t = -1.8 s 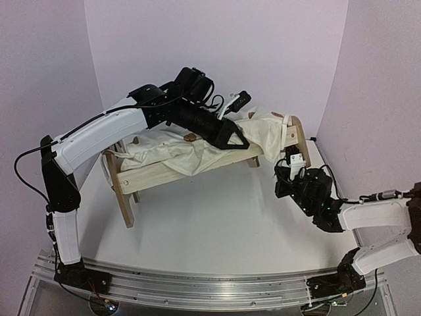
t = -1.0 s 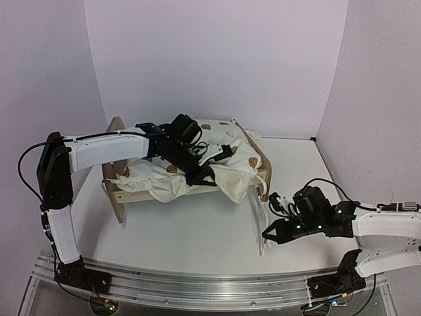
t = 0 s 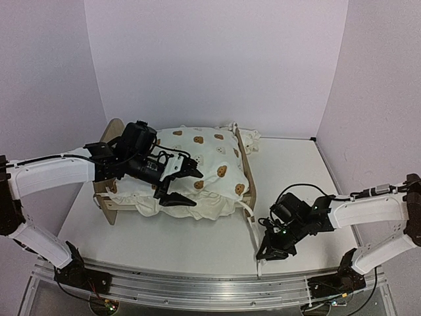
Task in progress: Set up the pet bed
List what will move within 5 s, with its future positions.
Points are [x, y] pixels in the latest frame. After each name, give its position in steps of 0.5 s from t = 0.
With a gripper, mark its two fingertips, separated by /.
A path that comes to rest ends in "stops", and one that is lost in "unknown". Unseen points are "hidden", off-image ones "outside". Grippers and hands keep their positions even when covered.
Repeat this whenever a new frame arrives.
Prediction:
robot's left gripper: [202, 178]/[196, 205] [206, 218]/[198, 243] [209, 212]/[203, 237] [209, 210]/[205, 234] [210, 211]/[206, 234] [210, 210]/[206, 234] [210, 211]/[206, 233] [217, 237]/[211, 255] [238, 234]/[233, 251] [243, 239]/[243, 239] [241, 235]/[241, 235]
robot's right gripper: [257, 258]/[262, 259] [267, 260]/[278, 260] [253, 268]/[264, 265] [259, 265]/[259, 265] [270, 243]/[273, 242] [258, 249]/[269, 246] [251, 255]/[251, 255] [237, 253]/[237, 253] [234, 248]/[234, 248] [237, 243]/[237, 243] [268, 257]/[278, 257]

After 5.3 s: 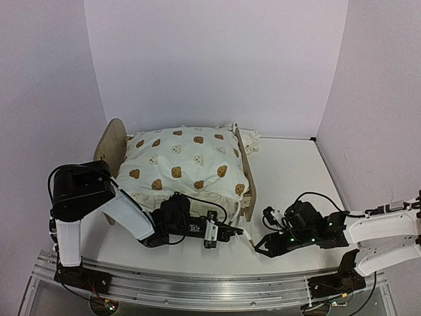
robot's left gripper: [242, 232]/[242, 232] [242, 229]/[242, 229] [243, 223]/[243, 223] [242, 219]/[242, 219] [243, 218]/[243, 218] [243, 216]/[243, 216] [239, 214]/[239, 214] [237, 210]/[237, 210] [226, 204]/[226, 217] [217, 216]/[216, 228] [215, 232]/[212, 245]
robot's right gripper: [256, 249]/[265, 247] [249, 244]/[254, 243] [240, 237]/[244, 237] [252, 237]/[260, 236] [248, 243]/[252, 242] [237, 220]/[238, 220] [233, 207]/[234, 207] [224, 212]/[225, 212] [225, 215]/[226, 215] [229, 218]/[230, 218] [233, 239]/[234, 239]

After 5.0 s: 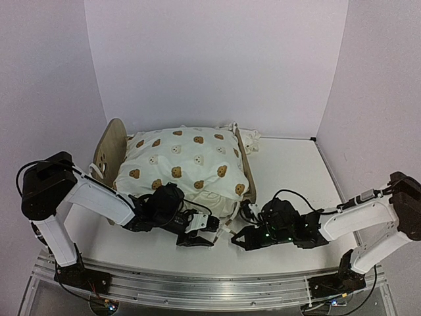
robot's left gripper: [215, 232]/[213, 245] [211, 237]/[207, 251] [213, 241]/[212, 248] [221, 231]/[221, 231] [234, 213]/[234, 213] [230, 224]/[230, 224] [229, 237]/[229, 238] [238, 213]/[238, 213] [238, 211]/[238, 211] [239, 210]/[239, 211] [235, 207]/[235, 212]
robot's right gripper: [233, 241]/[233, 241] [228, 241]/[228, 241] [235, 246]/[235, 246] [238, 247]/[238, 247] [243, 249]/[243, 249] [251, 222]/[251, 222] [249, 226]/[249, 226] [255, 246]/[255, 246] [239, 216]/[239, 216] [231, 206]/[231, 206] [222, 202]/[223, 202]

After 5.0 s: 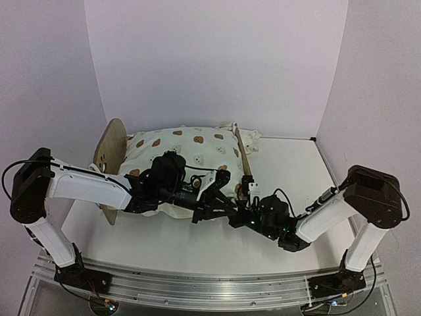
robot's left gripper: [235, 207]/[235, 212] [214, 190]/[214, 200] [217, 196]/[217, 201] [219, 196]/[219, 199] [220, 196]/[220, 202] [224, 197]/[224, 202] [225, 198]/[226, 204] [228, 200]/[228, 202] [229, 199]/[229, 199] [228, 200]/[229, 200] [230, 204]/[230, 204]
robot's right gripper: [222, 202]/[223, 202] [218, 199]/[219, 199] [218, 202]/[219, 202] [221, 202]/[222, 202] [221, 201]/[221, 201] [221, 194]/[221, 194] [221, 191]/[222, 190] [222, 189]/[222, 189] [223, 189]/[225, 188] [229, 199]/[238, 198] [246, 221]/[256, 219]

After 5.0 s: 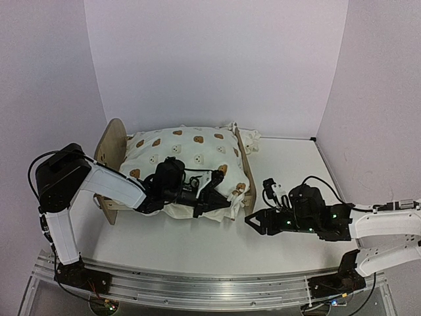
robot's left gripper: [230, 204]/[230, 204] [230, 205]/[230, 205] [230, 206]/[230, 206] [229, 206]/[229, 207] [224, 211]/[224, 212] [223, 230]/[223, 230] [223, 229]/[222, 229] [223, 229]/[223, 229] [223, 229]/[223, 229] [218, 227]/[218, 227] [202, 219]/[202, 220]
robot's right gripper: [246, 220]/[256, 218] [235, 211]/[246, 213] [234, 214]/[238, 215] [242, 216]/[242, 216] [249, 240]/[249, 240] [247, 241]/[250, 241] [243, 248]/[248, 245] [240, 246]/[244, 243] [240, 242]/[241, 242] [265, 228]/[265, 228] [283, 189]/[283, 189]

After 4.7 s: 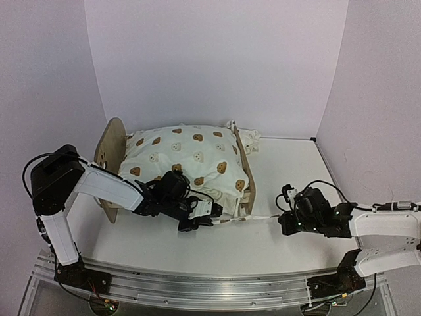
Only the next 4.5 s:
robot's left gripper: [211, 223]/[211, 224] [194, 217]/[194, 217] [189, 219]/[189, 220] [190, 223]/[190, 223] [188, 226]/[188, 226] [195, 224]/[195, 224] [219, 240]/[219, 241] [224, 258]/[224, 258] [241, 225]/[229, 247] [183, 144]/[190, 169]
robot's right gripper: [280, 219]/[280, 219] [287, 177]/[288, 177] [266, 161]/[266, 161] [265, 154]/[266, 154] [277, 156]/[277, 156] [285, 164]/[285, 164] [288, 202]/[288, 202] [285, 200]/[285, 200] [289, 210]/[300, 216] [256, 155]/[271, 158]

